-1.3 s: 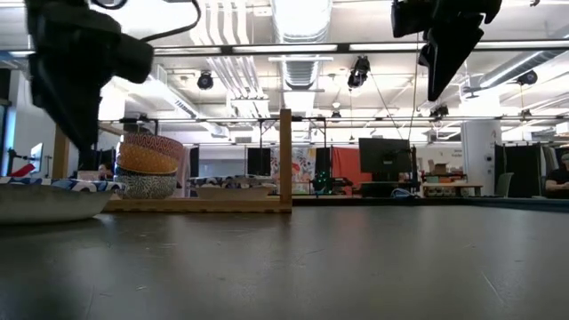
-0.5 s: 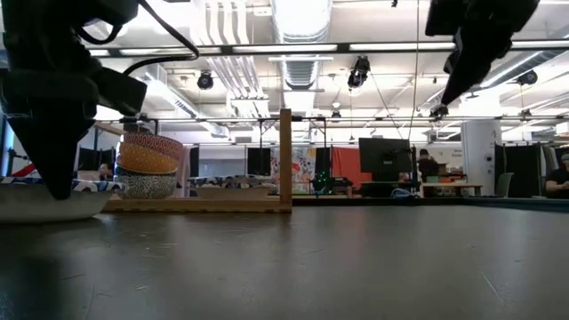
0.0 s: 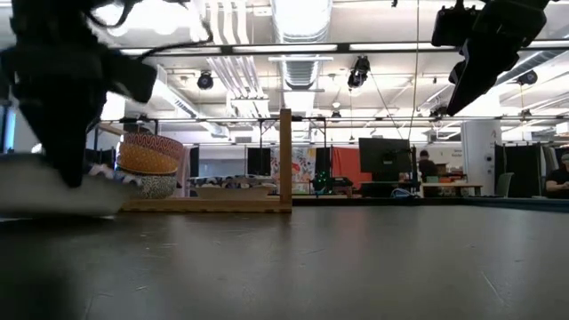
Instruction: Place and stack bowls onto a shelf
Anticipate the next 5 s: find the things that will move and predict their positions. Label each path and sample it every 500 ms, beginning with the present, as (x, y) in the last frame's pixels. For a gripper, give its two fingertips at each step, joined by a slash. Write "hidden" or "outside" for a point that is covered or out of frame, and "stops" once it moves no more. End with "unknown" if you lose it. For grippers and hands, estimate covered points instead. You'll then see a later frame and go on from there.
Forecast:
blue-patterned white dish: (53, 187) (114, 171) (175, 155) (224, 144) (226, 156) (229, 167) (231, 179) stops
left gripper: (74, 188)/(78, 181) (130, 169)/(131, 164) (186, 150)/(184, 146) (231, 137)/(227, 133) (233, 144)/(230, 140) (236, 152)/(232, 148) (223, 148)/(229, 142) (173, 115)/(180, 109) outside outside outside
right gripper: (452, 116)/(448, 113) (452, 116)/(448, 113) (452, 116)/(448, 113) (452, 117)/(448, 113) (452, 117)/(448, 113) (452, 117)/(448, 114) (453, 117)/(448, 114) (445, 116)/(442, 112) (428, 101)/(424, 97) (424, 99)/(421, 84) (422, 99)/(420, 79)

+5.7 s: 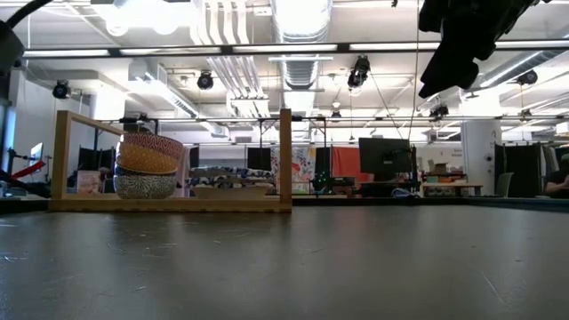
blue-patterned white dish: hidden hidden hidden (61, 189) (156, 176) (252, 163) (242, 169) (224, 158) (226, 143) (232, 150) (231, 160)
left gripper: outside outside outside outside outside (252, 150)/(248, 149) (229, 156)/(225, 155) (211, 147)/(208, 145) (208, 137)/(204, 136) (211, 148)/(207, 147) (210, 158)/(205, 156)
right gripper: (422, 99)/(421, 80) (422, 99)/(421, 80) (420, 96)/(416, 76) (408, 93)/(401, 73) (387, 95)/(378, 79) (365, 97)/(355, 85) (368, 98)/(357, 81) (375, 91)/(365, 72) (379, 81)/(372, 62) (381, 77)/(375, 58) (384, 80)/(377, 61)

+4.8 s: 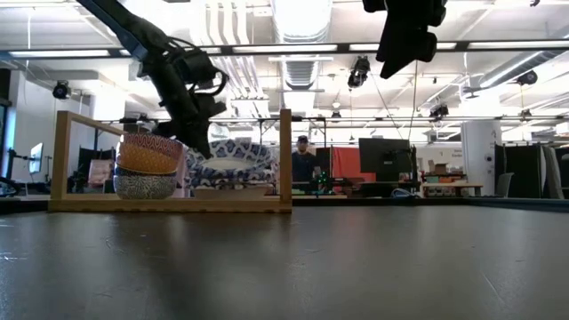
blue-patterned white dish: (231, 160) (230, 160) (230, 176) stops
left gripper: (210, 159)/(205, 157) (211, 157)/(205, 155) (210, 142)/(200, 144) (222, 95)/(214, 100) (211, 19)/(205, 32) (190, 10)/(183, 22) (186, 22)/(179, 33) (182, 25)/(176, 36) stops
right gripper: (384, 80)/(377, 60) (385, 80)/(378, 61) (386, 81)/(380, 62) (400, 86)/(395, 77) (414, 105)/(410, 100) (420, 116)/(417, 110) (425, 142)/(421, 132) (427, 156)/(420, 146) (428, 141)/(416, 131) (428, 141)/(420, 134) (434, 138)/(422, 132)

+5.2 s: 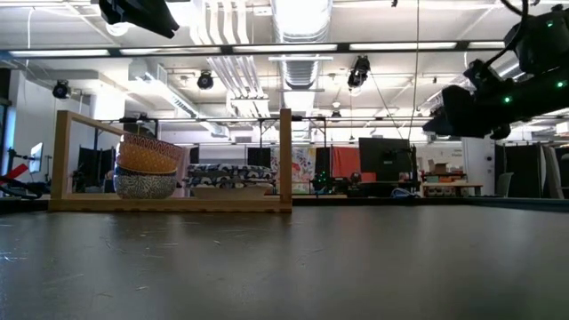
left gripper: (179, 28)/(172, 38) (178, 28)/(172, 38) (183, 60)/(177, 68) (186, 97)/(179, 104) (173, 112)/(167, 117) (166, 113)/(162, 118) (168, 110)/(164, 114) (165, 107)/(162, 110) (162, 111)/(159, 115) (158, 112)/(154, 115) (152, 98)/(149, 101)
right gripper: (437, 135)/(422, 128) (453, 83)/(442, 70) (456, 77)/(446, 63) stops

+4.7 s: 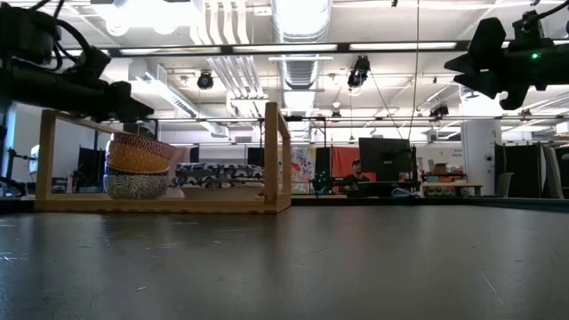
left gripper: (155, 110)/(151, 114) (150, 89)/(147, 93) (150, 85)/(147, 89) stops

